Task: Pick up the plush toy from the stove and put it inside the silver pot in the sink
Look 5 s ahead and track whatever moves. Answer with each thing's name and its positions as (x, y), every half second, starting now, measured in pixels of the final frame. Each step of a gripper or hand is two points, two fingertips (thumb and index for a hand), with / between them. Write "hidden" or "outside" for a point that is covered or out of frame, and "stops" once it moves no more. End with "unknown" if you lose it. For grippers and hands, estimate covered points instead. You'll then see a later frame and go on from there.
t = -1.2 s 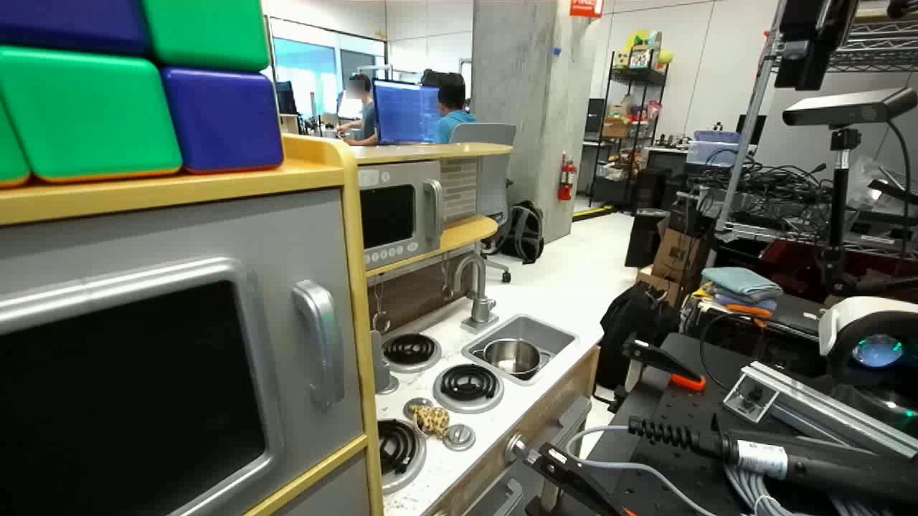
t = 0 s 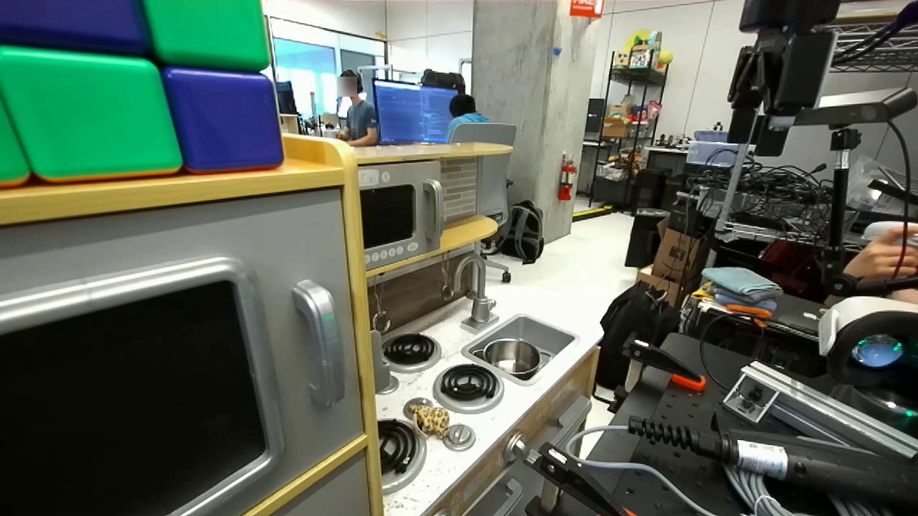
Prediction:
human hand: (881, 238)/(851, 261) (796, 290)/(774, 305) (780, 285)/(760, 294) (836, 226)/(811, 233) (779, 277)/(761, 283) (760, 289)/(740, 293) (817, 240)/(799, 240) (851, 226)/(832, 227) (834, 257)/(815, 259) (827, 273)/(810, 273) (815, 283)/(799, 282)
gripper: (740, 143)/(767, 155) (665, 175)/(667, 193) (558, 234)/(521, 260) (549, 235)/(509, 260) (558, 258)/(511, 285) (553, 300)/(519, 341) (518, 325)/(498, 365) (515, 325)/(495, 365) (477, 349)/(467, 393) (442, 358)/(442, 403) (431, 377)/(435, 425)

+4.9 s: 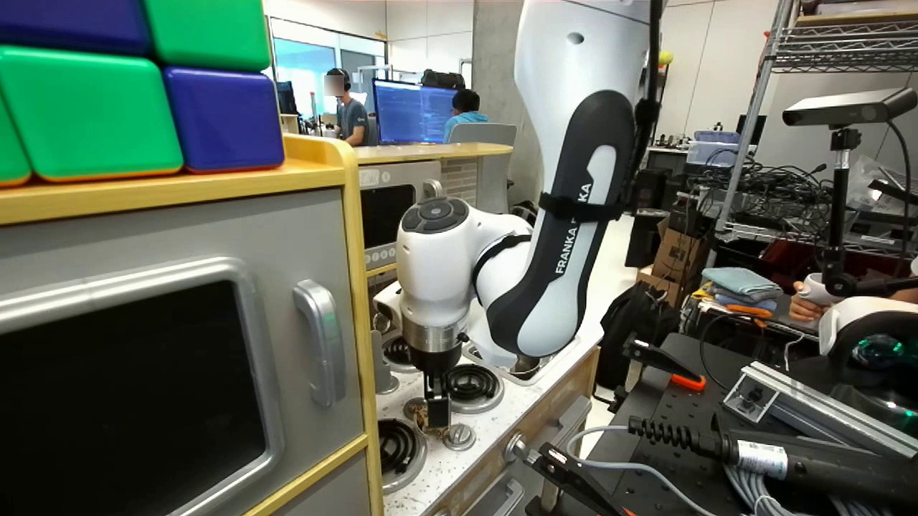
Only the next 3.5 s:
leopard-print plush toy: (430, 420) (432, 409) (433, 398) (487, 348) (517, 324) (510, 339) (504, 353) (501, 361)
human hand: (812, 288)/(796, 287) (837, 251)/(820, 248) (862, 214)/(845, 209) (849, 252)/(831, 254) (848, 258)/(831, 263) (867, 215)/(850, 218) (885, 172)/(869, 173) (895, 149)/(879, 149)
gripper: (433, 374)/(437, 421) (433, 398)/(435, 433) (437, 393)/(437, 402) (487, 312)/(486, 316) (532, 324)/(532, 329) (526, 320)/(521, 343) (521, 291)/(512, 328) (539, 252)/(527, 286)

